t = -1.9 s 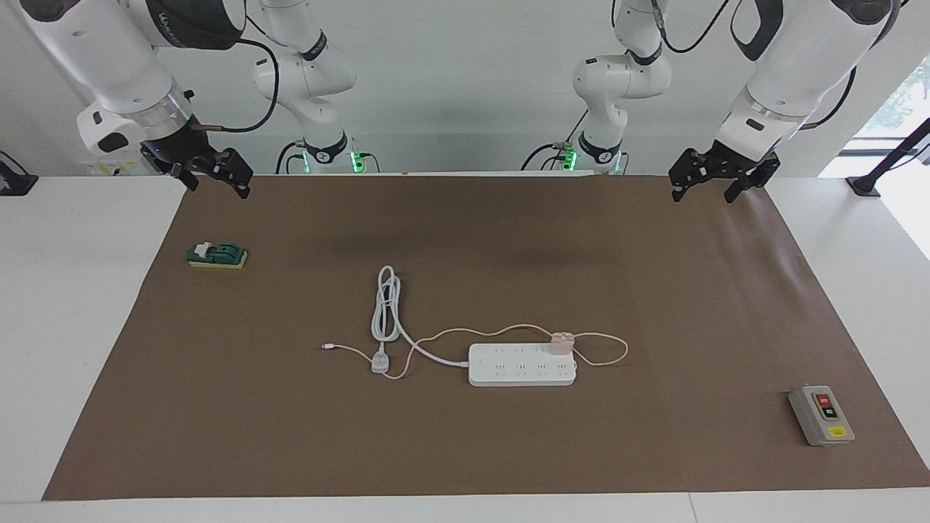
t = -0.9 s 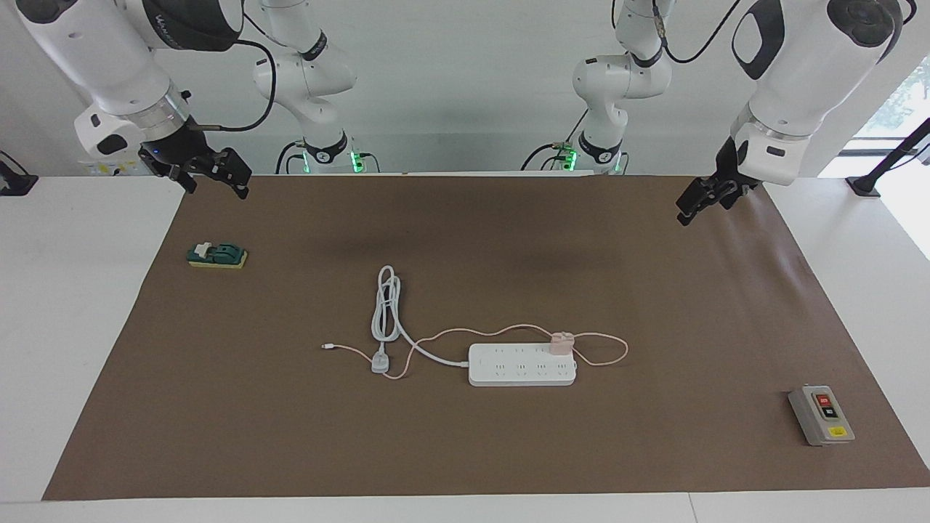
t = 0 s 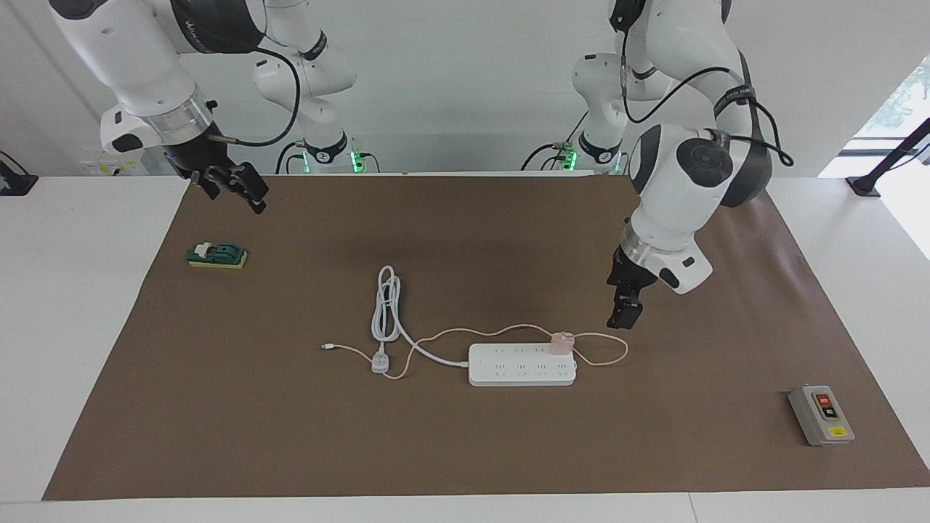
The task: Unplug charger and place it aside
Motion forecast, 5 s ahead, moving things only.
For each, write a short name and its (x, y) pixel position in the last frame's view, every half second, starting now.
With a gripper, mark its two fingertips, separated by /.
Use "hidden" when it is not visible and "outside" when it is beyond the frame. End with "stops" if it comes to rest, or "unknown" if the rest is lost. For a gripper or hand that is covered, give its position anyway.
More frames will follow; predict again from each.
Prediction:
robot's left gripper: (614, 326)/(612, 287) (582, 350)/(574, 310) (566, 359)/(559, 320) (566, 366)/(559, 327) (565, 365)/(558, 331) (563, 352)/(560, 340) stops
robot's right gripper: (219, 195)/(261, 209) (304, 231)/(324, 261) (373, 267)/(384, 303) (398, 294)/(406, 333) (415, 315)/(421, 356) (437, 328)/(441, 370) (471, 345)/(475, 386) (478, 348)/(483, 388) (479, 339)/(485, 378) (486, 333)/(497, 371) (485, 340)/(496, 377)

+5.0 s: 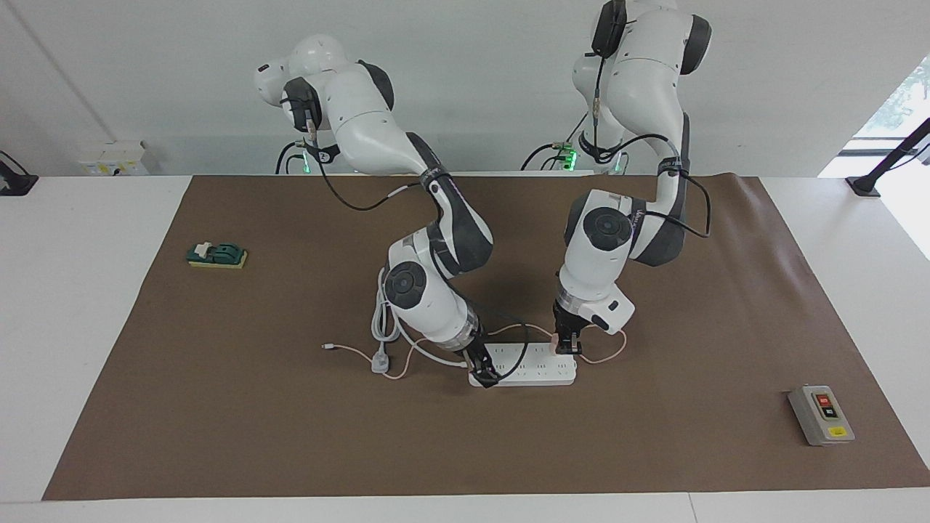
pink charger with cable: (562, 343) (562, 343) (564, 340) (572, 326) (584, 304) (637, 286) (681, 281) (701, 279) (676, 269) (659, 266) (663, 275)
robot's left gripper: (562, 352)/(560, 339) (562, 352)/(560, 339) (562, 351)/(560, 339) (571, 338)/(569, 325) (576, 315)/(579, 302) (624, 288)/(634, 278) (688, 277)/(701, 272) (712, 285)/(725, 282) (668, 264)/(680, 263) (642, 264)/(654, 263) (677, 258)/(709, 254)
robot's right gripper: (485, 340)/(496, 378) (480, 346)/(490, 383) (481, 347)/(489, 385) (481, 347)/(488, 384) (481, 347)/(488, 384) (480, 347)/(487, 385) (471, 339)/(477, 378) (463, 328)/(466, 367) (435, 322)/(441, 361) (352, 291)/(384, 313) (300, 275)/(345, 281)

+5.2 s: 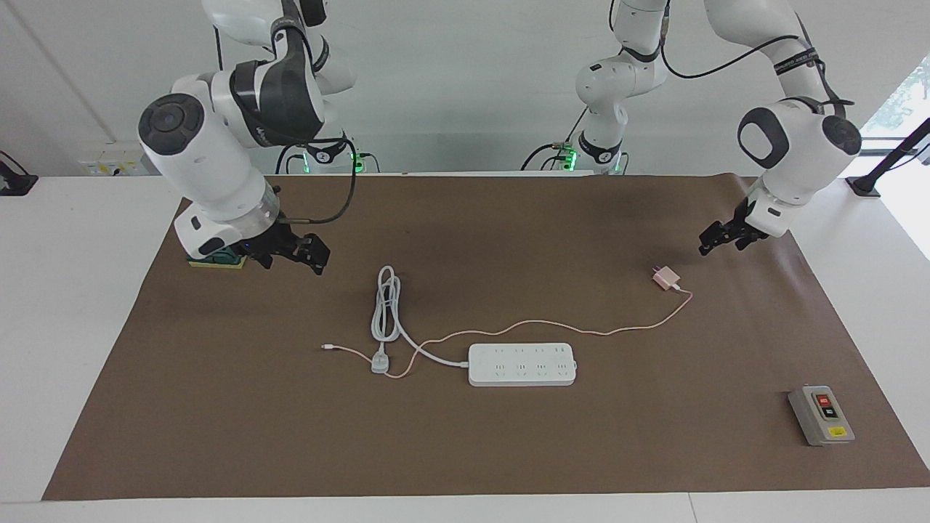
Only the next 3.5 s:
robot's left gripper: (704, 252)/(738, 247) (757, 227)/(794, 218) (763, 205)/(805, 196) (713, 204)/(759, 201) (688, 204)/(736, 202) (690, 199)/(739, 196) (683, 198)/(731, 197) (683, 198)/(730, 197)
robot's right gripper: (273, 265)/(320, 270) (243, 210)/(292, 214) (227, 195)/(278, 198) (223, 194)/(274, 197) (206, 196)/(256, 200) stops

